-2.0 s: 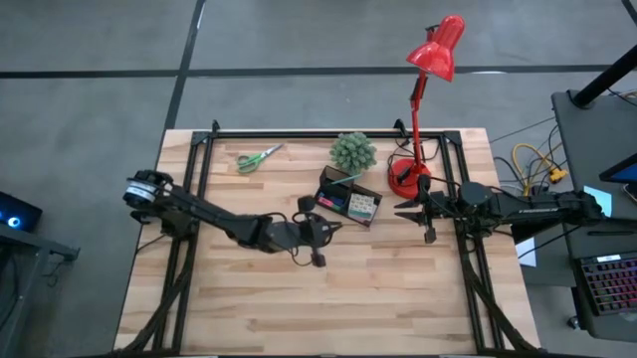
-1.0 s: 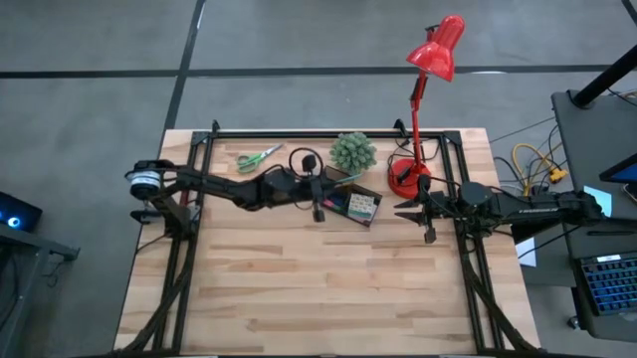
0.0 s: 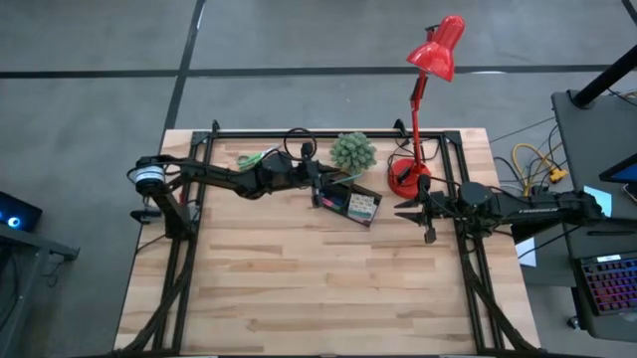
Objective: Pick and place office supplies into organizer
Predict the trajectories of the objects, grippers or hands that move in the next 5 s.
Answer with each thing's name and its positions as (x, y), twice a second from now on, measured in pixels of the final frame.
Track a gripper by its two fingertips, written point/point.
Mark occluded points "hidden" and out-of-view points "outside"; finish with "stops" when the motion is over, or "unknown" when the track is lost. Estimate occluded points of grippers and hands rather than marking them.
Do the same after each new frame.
yellow pencil: (330, 179) (333, 180) (335, 181) (336, 182) (335, 176) (335, 176) (335, 176) (335, 176) (338, 177) (343, 180) (343, 182)
robot's left gripper: (341, 169)/(341, 170) (347, 173)/(347, 173) (350, 175)/(350, 175) (350, 175)/(350, 175) (348, 168)/(348, 169) (345, 168)/(345, 169) (344, 170)/(344, 171) (343, 172)/(343, 172) (343, 173)/(343, 173) (345, 180)/(345, 180) (346, 181)/(346, 181)

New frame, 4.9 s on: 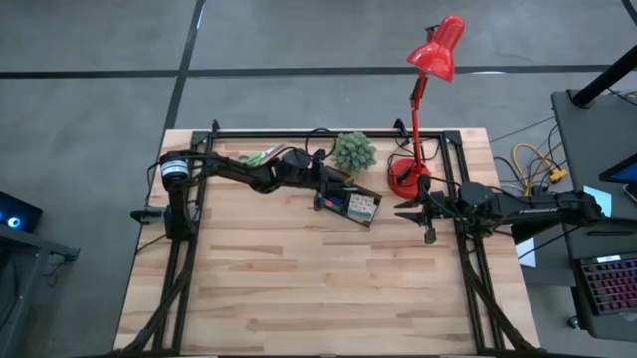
robot's left gripper: (345, 182)/(345, 182) (347, 181)/(347, 181) (345, 180)/(345, 181) (342, 178)/(342, 178) (341, 178)/(341, 179) (342, 176)/(341, 181) (341, 172)/(341, 177) (323, 176)/(323, 182) (289, 171)/(289, 176) (261, 152)/(264, 156) (249, 156)/(251, 160)

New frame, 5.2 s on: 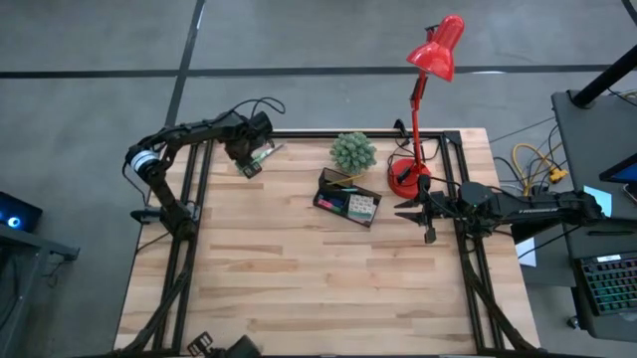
green-handled scissors: (257, 158) (257, 158) (257, 158) (257, 158) (257, 158) (257, 157) (262, 154) (270, 162) (279, 173) (287, 184) (289, 186)
robot's left gripper: (238, 159)/(241, 163) (236, 171)/(238, 175) (243, 170)/(244, 174) (245, 169)/(246, 173) (244, 174)/(245, 178) (245, 176)/(245, 177) (250, 171)/(250, 172) (262, 171)/(262, 171) (275, 165)/(275, 165) (273, 166)/(273, 166) (267, 176)/(267, 176)

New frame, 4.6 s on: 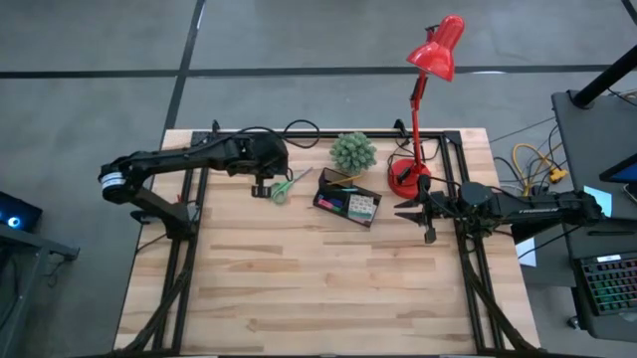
robot's left gripper: (273, 166)/(273, 166) (268, 179)/(267, 179) (270, 177)/(261, 181) (273, 184)/(265, 185) (274, 190)/(266, 191) (273, 192)/(265, 193) (279, 198)/(271, 200) (289, 203)/(283, 209) (297, 204)/(292, 210) (292, 213)/(291, 213) (293, 205)/(293, 205)

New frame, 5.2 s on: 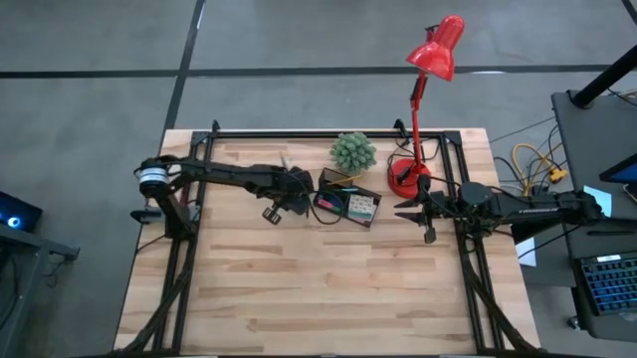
green-handled scissors: (288, 179) (286, 169) (305, 174) (321, 183) (330, 189) (335, 192) (336, 178) (341, 170) (342, 170) (342, 171) (345, 175)
robot's left gripper: (294, 199)/(294, 200) (294, 188)/(294, 189) (306, 186)/(306, 186) (319, 200)/(319, 201) (329, 208)/(329, 208) (331, 204)/(331, 204) (334, 184)/(334, 184) (342, 175)/(342, 176) (342, 169)/(342, 169) (337, 168)/(337, 168) (337, 165)/(337, 169)

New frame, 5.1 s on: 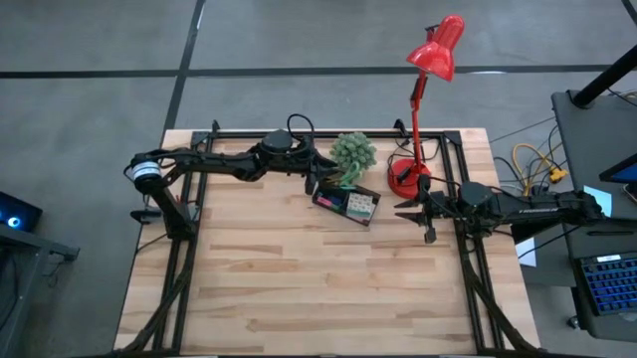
robot's left gripper: (337, 164)/(338, 169) (339, 158)/(340, 163) (334, 159)/(334, 160) (306, 167)/(306, 167) (285, 187)/(285, 187) (269, 198)/(269, 198) (250, 197)/(250, 197) (254, 203)/(254, 203) (250, 199)/(250, 199) (253, 201)/(253, 201) (254, 203)/(254, 203)

